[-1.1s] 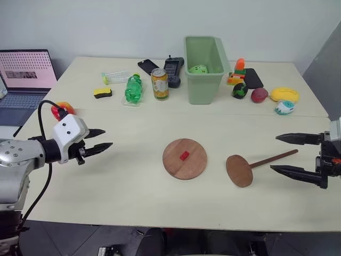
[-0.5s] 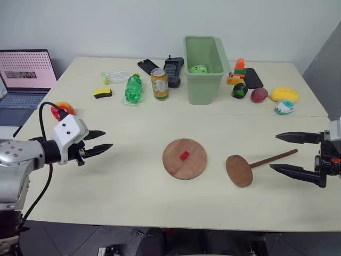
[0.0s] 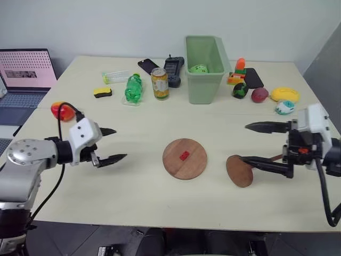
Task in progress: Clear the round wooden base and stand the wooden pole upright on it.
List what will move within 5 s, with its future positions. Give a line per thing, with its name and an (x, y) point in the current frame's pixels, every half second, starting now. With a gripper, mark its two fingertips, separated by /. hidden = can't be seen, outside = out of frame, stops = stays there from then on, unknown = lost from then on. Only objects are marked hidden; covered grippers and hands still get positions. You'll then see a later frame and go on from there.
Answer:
small red toy brick: (184, 156) (184, 156) (184, 156) (185, 155) (153, 139) (114, 120) hidden (67, 136) stops
left gripper: (117, 131)/(127, 155) (172, 142)/(177, 166) (185, 143)/(192, 164) (188, 149)/(191, 158) (157, 135)/(160, 140) (117, 116)/(121, 118) (68, 131)/(77, 131) (56, 130)/(82, 131) (128, 129)/(141, 148) (181, 137)/(182, 167) (185, 140)/(185, 171)
right gripper: (245, 127)/(239, 158) (223, 139)/(218, 169) (225, 143)/(220, 173) (224, 141)/(220, 171) (219, 137)/(215, 168) (212, 132)/(209, 165) (192, 130)/(193, 164) (193, 130)/(194, 163) (233, 142)/(236, 175) (254, 154)/(262, 183) (249, 159)/(257, 176)

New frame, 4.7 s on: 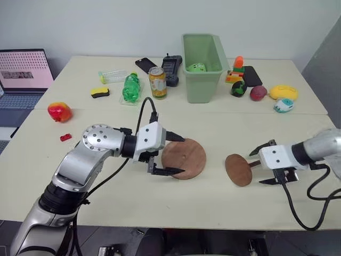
wooden pole with round disc top: (253, 166) (253, 166) (255, 167) (231, 139) (208, 110) (195, 99) (190, 105) (185, 110) (185, 113) stops
left gripper: (185, 140)/(185, 171) (185, 141)/(185, 171) (186, 142)/(186, 172) (169, 139)/(172, 167) (152, 137)/(157, 162) (146, 137)/(151, 162) (147, 138)/(152, 164) (149, 140)/(153, 165) (149, 139)/(153, 165) (149, 139)/(154, 164) (142, 135)/(148, 160)
right gripper: (249, 156)/(259, 182) (248, 161)/(256, 172) (250, 164)/(253, 169) (225, 139)/(225, 144) (199, 114)/(196, 119) (186, 105)/(182, 109) (182, 111)/(178, 114) (178, 117)/(175, 119) (179, 118)/(175, 122) (182, 121)/(175, 126) (208, 130)/(201, 140)

